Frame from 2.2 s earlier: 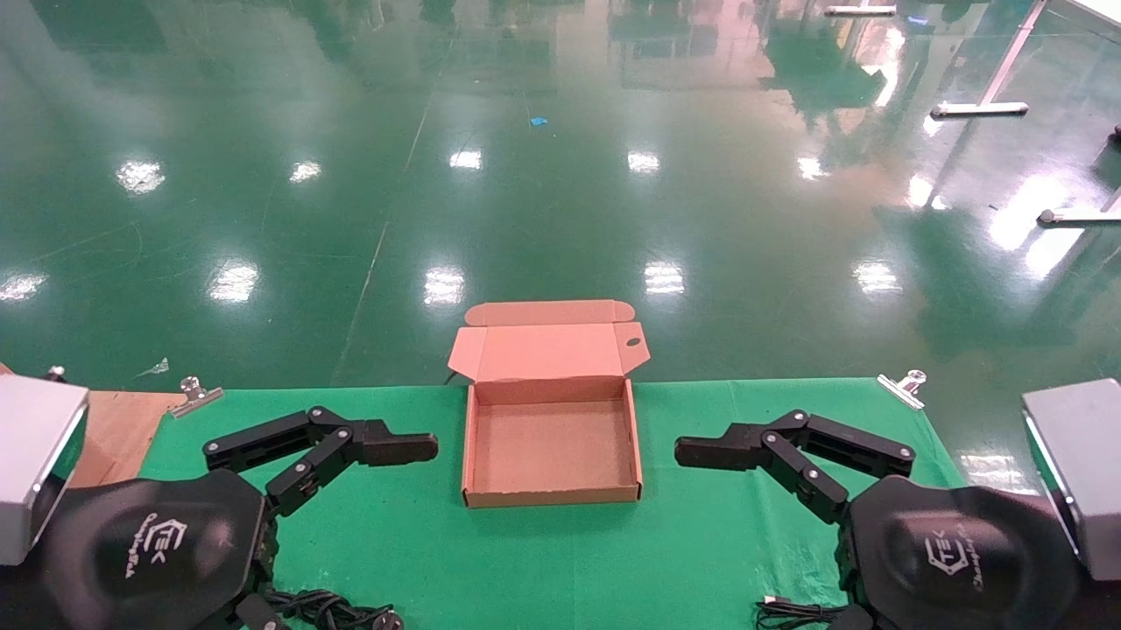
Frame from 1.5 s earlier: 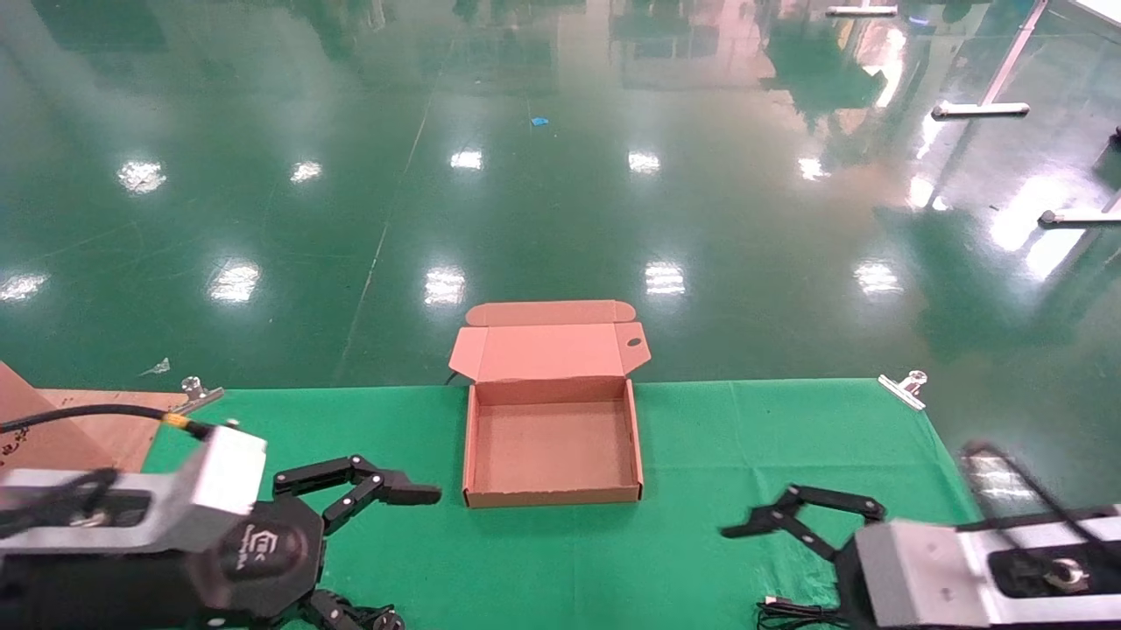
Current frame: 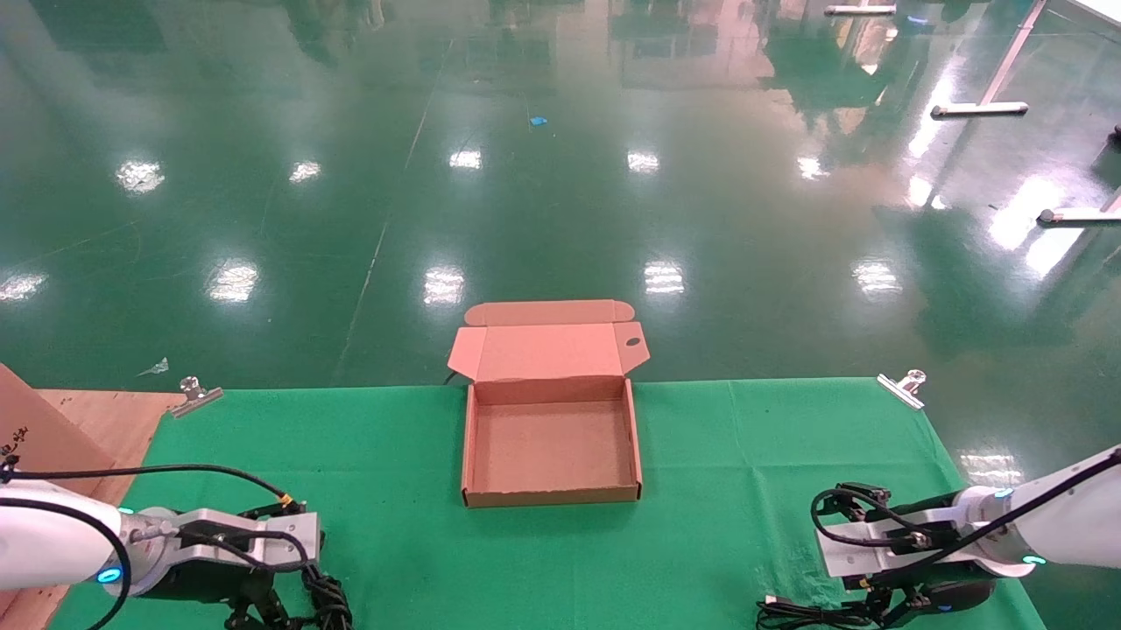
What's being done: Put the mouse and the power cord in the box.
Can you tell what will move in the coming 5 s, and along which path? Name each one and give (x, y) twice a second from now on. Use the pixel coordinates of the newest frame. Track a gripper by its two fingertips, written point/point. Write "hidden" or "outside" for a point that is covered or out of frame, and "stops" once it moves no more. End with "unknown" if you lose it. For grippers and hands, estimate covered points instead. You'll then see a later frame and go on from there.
black bundled power cord: (329, 614) (329, 614) (329, 614) (333, 614) (339, 614) (340, 614) (342, 614) (340, 619) (346, 612) (417, 504) (492, 334)
black wired mouse: (823, 625) (823, 625) (823, 625) (823, 625) (823, 625) (823, 625) (822, 625) (814, 625) (794, 614) (743, 530) (623, 399)
robot's left gripper: (301, 614)/(310, 543) outside/(315, 575) outside/(326, 579) outside/(328, 564) outside/(330, 569) outside/(332, 588) outside/(333, 602) outside/(336, 608) outside/(337, 616) (377, 512)/(380, 497) (444, 364)/(446, 348)
robot's right gripper: (848, 614)/(823, 541) outside/(823, 590) outside/(823, 590) outside/(827, 576) outside/(828, 581) outside/(824, 596) outside/(824, 615) (822, 618)/(821, 612) (795, 605)/(793, 599) (736, 486)/(735, 480) (655, 362)/(654, 357)

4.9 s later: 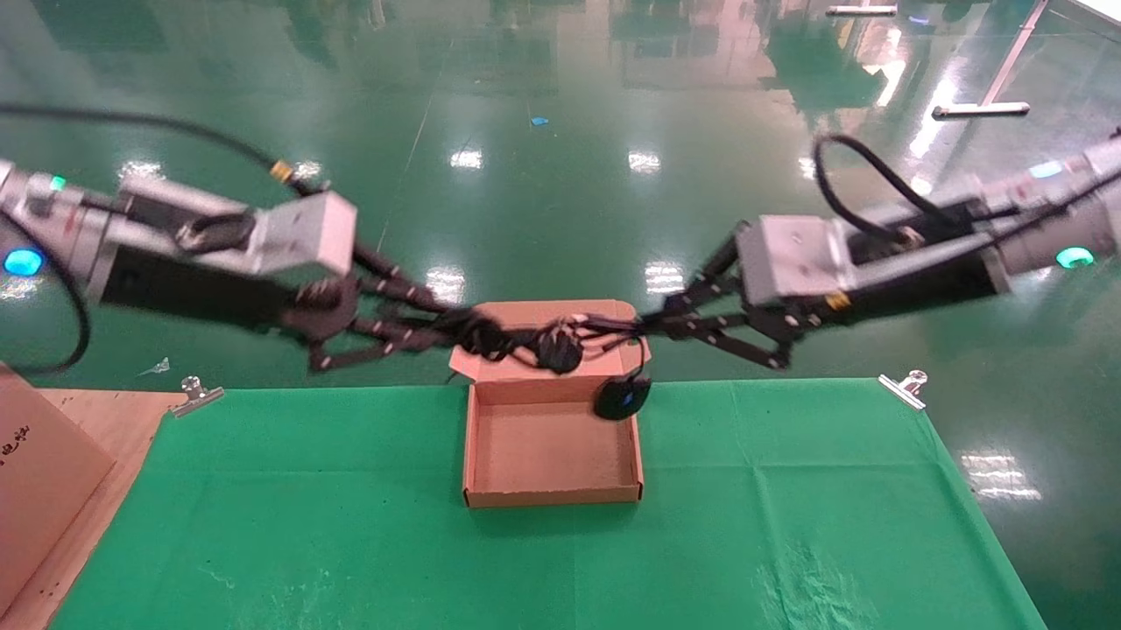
black bundled power cord: (485, 334) (504, 346) (505, 361) (518, 368) (543, 401) (540, 423) (534, 429) stops
black wired mouse: (618, 387) (627, 419) (613, 424) (611, 451) (624, 479) (681, 396) (590, 462) (597, 425) (601, 434) (562, 460) (564, 466)
robot's left gripper: (433, 381)/(435, 366) (459, 364)/(460, 350) (464, 357)/(465, 343) (486, 370)/(487, 358) (513, 396)/(512, 385) (531, 411)/(529, 398) (518, 407)/(515, 378) (456, 398)/(447, 346) (442, 400)/(430, 338) (450, 400)/(436, 337) (473, 399)/(449, 332)
robot's right gripper: (668, 374)/(666, 369) (641, 358)/(640, 354) (643, 353)/(642, 349) (644, 358)/(643, 354) (659, 377)/(658, 373) (674, 373)/(673, 369) (636, 364)/(636, 360) (585, 367)/(585, 363) (572, 376)/(572, 372) (571, 382)/(570, 371) (568, 406)/(575, 366)

